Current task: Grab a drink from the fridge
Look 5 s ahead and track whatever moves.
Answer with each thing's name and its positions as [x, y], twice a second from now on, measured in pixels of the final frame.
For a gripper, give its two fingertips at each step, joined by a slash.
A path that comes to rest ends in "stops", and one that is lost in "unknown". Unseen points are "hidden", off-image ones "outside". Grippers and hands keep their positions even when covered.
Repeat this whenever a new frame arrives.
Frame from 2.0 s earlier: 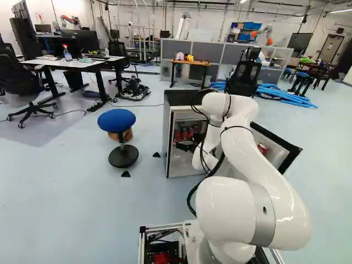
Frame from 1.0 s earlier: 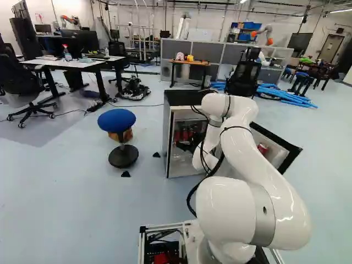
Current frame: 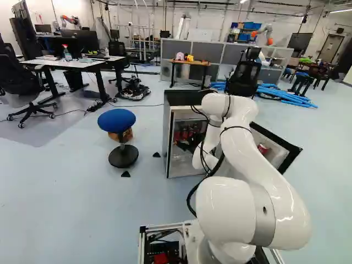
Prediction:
robot's right gripper: [174, 138]/[183, 136] [174, 138]/[183, 136] [174, 139]/[182, 136] [174, 138]/[182, 135] [173, 136]/[181, 134] stops

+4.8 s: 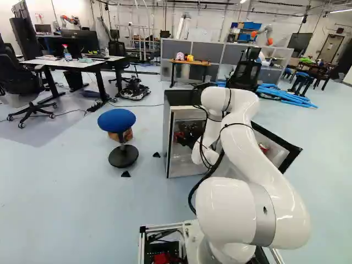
red soda can: [179, 136] [181, 137] [183, 137] [185, 137] [188, 136] [190, 133] [192, 128] [194, 122] [196, 117] [199, 110] [201, 105]
robot's right gripper: [175, 134]/[179, 133] [177, 134]/[182, 133] [179, 134]/[184, 133] [180, 134]/[186, 133] [182, 133]/[189, 133] [185, 129]/[192, 129] [188, 123]/[194, 123] [188, 118]/[195, 117] [191, 112]/[199, 112] [195, 106]/[202, 106] [198, 100]/[205, 100]

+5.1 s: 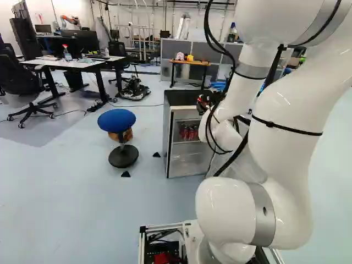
red soda can: [202, 104] [204, 101] [203, 100] [201, 99] [200, 97] hidden hidden [199, 97] stops
robot's right gripper: [198, 99]/[206, 99] [200, 94]/[208, 94] [201, 94]/[208, 94] [200, 95]/[207, 96] [199, 96]/[206, 97] [195, 94]/[202, 95] [193, 94]/[204, 95] [190, 95]/[209, 98] [192, 98]/[211, 101] [197, 100]/[217, 103] [202, 104]/[224, 107]

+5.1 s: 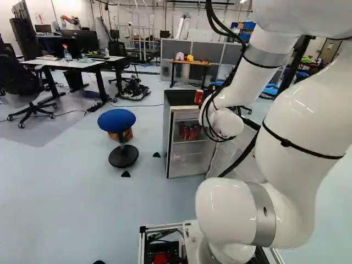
robot's right gripper: [203, 104]/[225, 108] [211, 106]/[234, 109] [219, 105]/[243, 110] [226, 107]/[251, 113] [233, 110]/[258, 115] [239, 112]/[265, 117] [246, 112]/[273, 117] [252, 114]/[279, 120] [258, 113]/[285, 123] [263, 112]/[286, 124] [261, 114]/[283, 127]

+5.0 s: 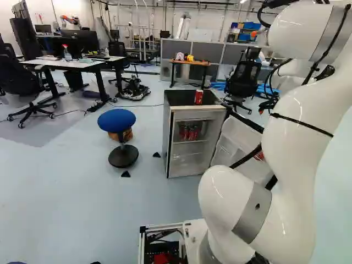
robot's right gripper: [261, 114]/[283, 127] [258, 116]/[278, 129] [256, 118]/[277, 131] [256, 120]/[276, 133] [254, 121]/[274, 135] [254, 122]/[274, 135] [252, 123]/[273, 136] [251, 125]/[271, 139] [252, 126]/[272, 140] [251, 127]/[272, 141] [250, 128]/[271, 143]

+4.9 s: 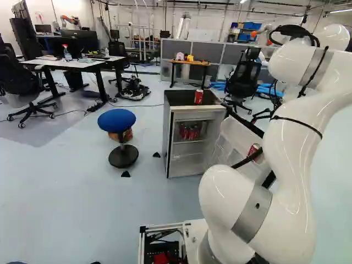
mini fridge door: [243, 160] [239, 161] [234, 161] [229, 161] [225, 162] [220, 161] [215, 161] [210, 160] [206, 159] [204, 158] [201, 156]
robot's right gripper: [250, 128]/[271, 143] [248, 129]/[268, 144] [244, 130]/[265, 145] [241, 131]/[262, 146] [237, 132]/[259, 147] [234, 132]/[255, 146] [231, 132]/[252, 145] [228, 131]/[249, 144] [224, 130]/[245, 143] [221, 130]/[242, 141] [215, 131]/[236, 142]

